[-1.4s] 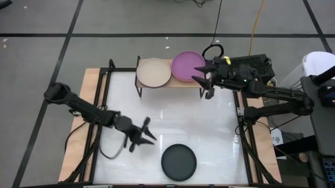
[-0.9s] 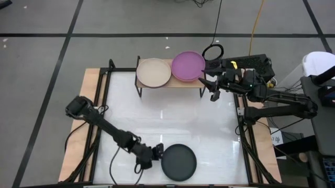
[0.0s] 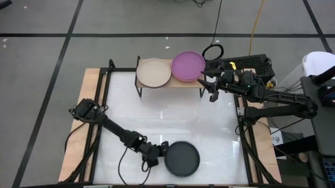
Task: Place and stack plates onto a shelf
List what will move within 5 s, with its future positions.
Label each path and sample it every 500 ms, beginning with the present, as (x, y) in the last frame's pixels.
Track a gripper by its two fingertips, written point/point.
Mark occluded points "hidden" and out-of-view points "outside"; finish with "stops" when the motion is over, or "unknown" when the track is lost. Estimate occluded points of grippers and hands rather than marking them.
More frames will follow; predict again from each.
dark gray plate: (182, 159) (180, 135) (166, 97) (155, 73) stops
robot's left gripper: (166, 155)/(165, 156) (166, 144)/(166, 144) (153, 109)/(153, 109) (144, 86)/(144, 86) (143, 80)/(143, 82) (145, 73)/(144, 77) (127, 70)/(128, 74) (115, 81)/(115, 81) (113, 90)/(113, 90) (115, 96)/(115, 96) (125, 100)/(125, 100)
robot's right gripper: (198, 79)/(200, 72) (198, 79)/(200, 72) (198, 79)/(200, 72) (198, 79)/(200, 72) (198, 79)/(200, 72) (198, 79)/(200, 72) (203, 86)/(204, 80) (211, 90)/(211, 88) (212, 92)/(212, 91) (212, 96)/(212, 96) (209, 101)/(209, 101)

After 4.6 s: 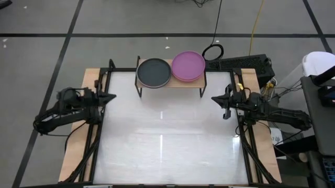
robot's left gripper: (117, 96)/(117, 96) (127, 101)/(127, 101) stops

